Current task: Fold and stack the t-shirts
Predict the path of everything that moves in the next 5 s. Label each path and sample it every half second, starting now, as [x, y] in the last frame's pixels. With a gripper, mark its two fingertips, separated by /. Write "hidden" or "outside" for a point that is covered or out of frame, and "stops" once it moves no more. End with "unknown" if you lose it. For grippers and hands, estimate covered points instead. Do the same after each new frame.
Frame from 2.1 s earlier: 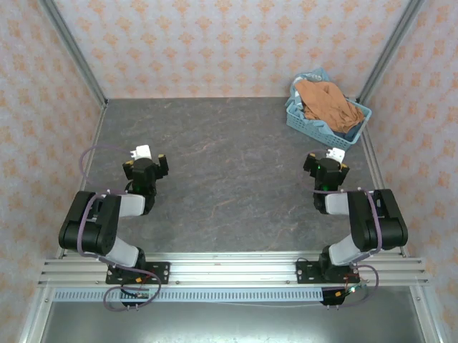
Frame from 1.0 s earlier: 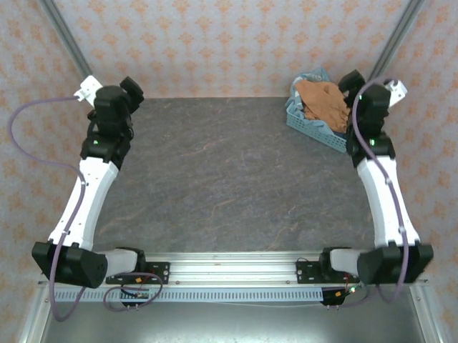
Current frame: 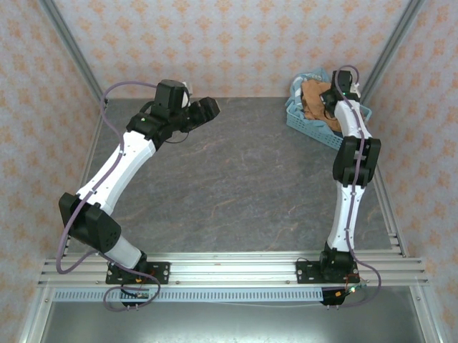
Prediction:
orange printed t-shirt: [327, 105] [326, 77] [290, 79] [210, 161] [210, 161] [210, 161] [224, 156] [218, 159] [210, 162] [208, 160] [194, 158]
robot's left gripper: [200, 117]/[216, 108] [202, 121]/[217, 113] [177, 125]/[194, 117] [160, 158]/[179, 149] [187, 194]/[203, 182] [186, 196]/[189, 194] [187, 152]/[187, 152] [168, 135]/[183, 129] [192, 208]/[212, 199] [207, 197]/[207, 197] [156, 185]/[156, 185]
robot's right gripper: [329, 102]/[329, 102] [346, 50]/[346, 50] [291, 50]/[291, 50] [230, 137]/[246, 145] [242, 143]/[257, 149] [247, 146]/[247, 146] [269, 163]/[269, 163] [222, 175]/[235, 180] [258, 148]/[270, 155] [255, 152]/[265, 159] [238, 159]/[248, 163]

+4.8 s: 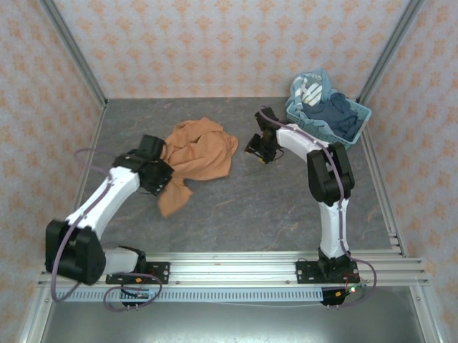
orange printed t-shirt: [196, 156] [191, 161] [189, 164] [194, 163] [210, 165] [216, 159] [210, 152] [207, 151] [207, 151] [211, 152] [214, 152]
robot's left gripper: [167, 182]/[168, 181] [157, 189]/[157, 189] [156, 189]/[157, 188] [154, 181]/[154, 181] [157, 182]/[157, 182] [161, 186]/[161, 186] [146, 162]/[150, 160] [134, 182]/[151, 176] [138, 196]/[155, 191] [140, 189]/[155, 185] [150, 177]/[153, 177]
robot's right gripper: [249, 153]/[259, 159] [225, 164]/[233, 167] [227, 155]/[232, 157] [247, 150]/[247, 150] [282, 132]/[282, 132] [270, 131]/[270, 131] [270, 138]/[270, 138] [273, 147]/[284, 151] [263, 162]/[271, 164] [274, 163]/[274, 163] [277, 164]/[277, 164]

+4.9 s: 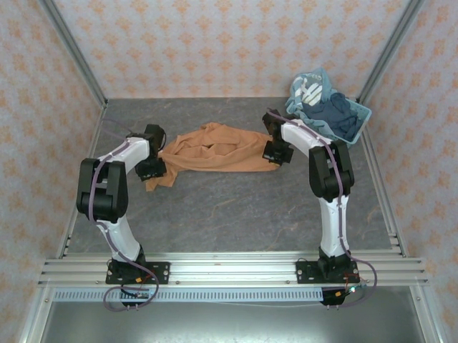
orange printed t-shirt: [213, 152] [221, 152] [232, 155] [231, 156] [230, 156] [220, 151] [207, 135] [198, 106] [188, 77] [186, 75] [196, 111]
robot's left gripper: [148, 178]/[155, 177] [153, 170]/[153, 170] [170, 187]/[170, 187] [153, 192]/[164, 188] [161, 205]/[178, 201] [171, 182]/[171, 182] [132, 120]/[132, 120] [77, 68]/[77, 68] [92, 41]/[92, 41] [95, 49]/[95, 49] [159, 213]/[159, 213]
robot's right gripper: [276, 164]/[276, 164] [286, 160]/[286, 160] [301, 154]/[301, 154] [292, 161]/[292, 161] [290, 166]/[290, 166] [286, 162]/[286, 162] [285, 107]/[285, 107] [289, 79]/[289, 79] [265, 43]/[265, 43] [287, 33]/[287, 33] [279, 175]/[279, 175]

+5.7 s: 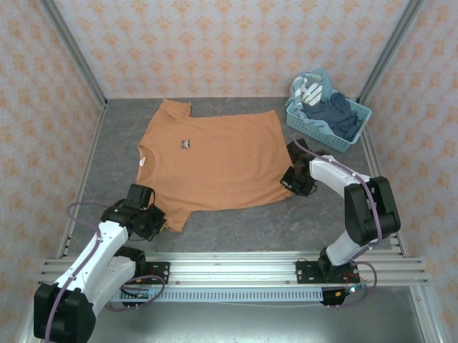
orange printed t-shirt: [209, 162] [205, 143] [186, 149] [203, 143] [214, 150] [226, 157] [212, 161] [199, 161] stops
robot's left gripper: [163, 224]/[163, 224] [134, 165]/[134, 165] [60, 101]/[60, 101] [132, 44]/[137, 37] [149, 123]/[166, 108] [195, 170]/[198, 167] [157, 165]/[158, 164] [145, 163]/[154, 155] [144, 227]/[156, 218] [161, 234]/[161, 233] [154, 214]/[154, 214]
robot's right gripper: [291, 190]/[291, 190] [292, 146]/[292, 146] [311, 106]/[311, 106] [277, 64]/[283, 71] [269, 113]/[283, 124] [280, 164]/[288, 168] [279, 161]/[287, 166] [277, 182]/[283, 185] [274, 190]/[282, 195] [274, 191]/[282, 195] [278, 191]/[278, 191]

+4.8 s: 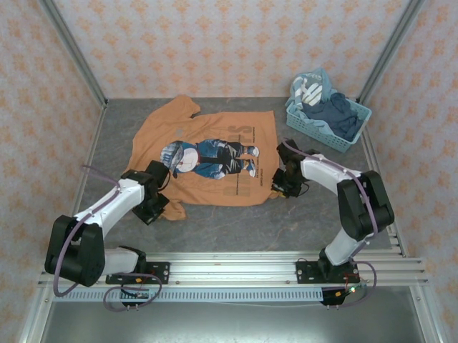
orange printed t-shirt: [200, 159] [200, 157] [201, 158] [202, 159] [203, 159] [205, 160] [211, 163] [214, 161] [213, 155] [213, 151] [213, 149]
robot's left gripper: [155, 216]/[155, 216] [153, 208]/[153, 208] [154, 207]/[154, 207] [154, 209]/[154, 209] [154, 209]/[154, 209] [154, 210]/[154, 210] [162, 229]/[162, 229] [169, 190]/[169, 190] [168, 157]/[168, 157] [164, 141]/[164, 141] [162, 135]/[162, 135]
robot's right gripper: [276, 192]/[280, 194] [281, 180]/[281, 180] [282, 185]/[282, 185] [283, 190]/[294, 195] [274, 199]/[282, 204] [281, 203]/[281, 203] [297, 208]/[297, 208] [296, 201]/[296, 201] [291, 183]/[291, 183] [294, 174]/[294, 174] [292, 165]/[292, 165]

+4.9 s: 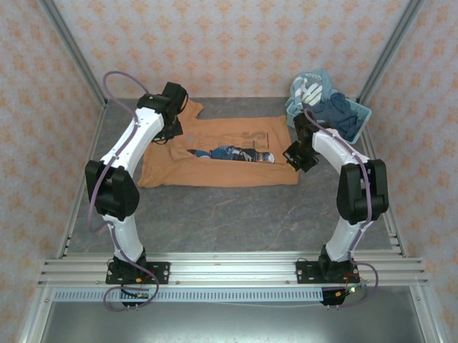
orange printed t-shirt: [213, 149] [213, 149] [213, 149] [213, 149] [213, 150] [213, 153] [214, 155] [214, 159] [215, 166] [215, 170] [215, 170]
robot's left gripper: [163, 136]/[163, 136] [161, 138]/[161, 138] [155, 137]/[166, 135] [139, 172]/[147, 167] [136, 192]/[145, 185] [131, 191]/[138, 183] [133, 189]/[138, 181] [141, 197]/[142, 195] [128, 209]/[133, 201] [171, 186]/[179, 177] [179, 180]/[179, 179]
robot's right gripper: [293, 167]/[293, 167] [290, 163]/[290, 163] [286, 154]/[293, 160] [288, 163]/[295, 169] [284, 174]/[291, 180] [285, 177]/[294, 184] [287, 177]/[296, 183] [290, 181]/[294, 184] [291, 194]/[301, 201] [264, 164]/[275, 173] [262, 161]/[273, 170]

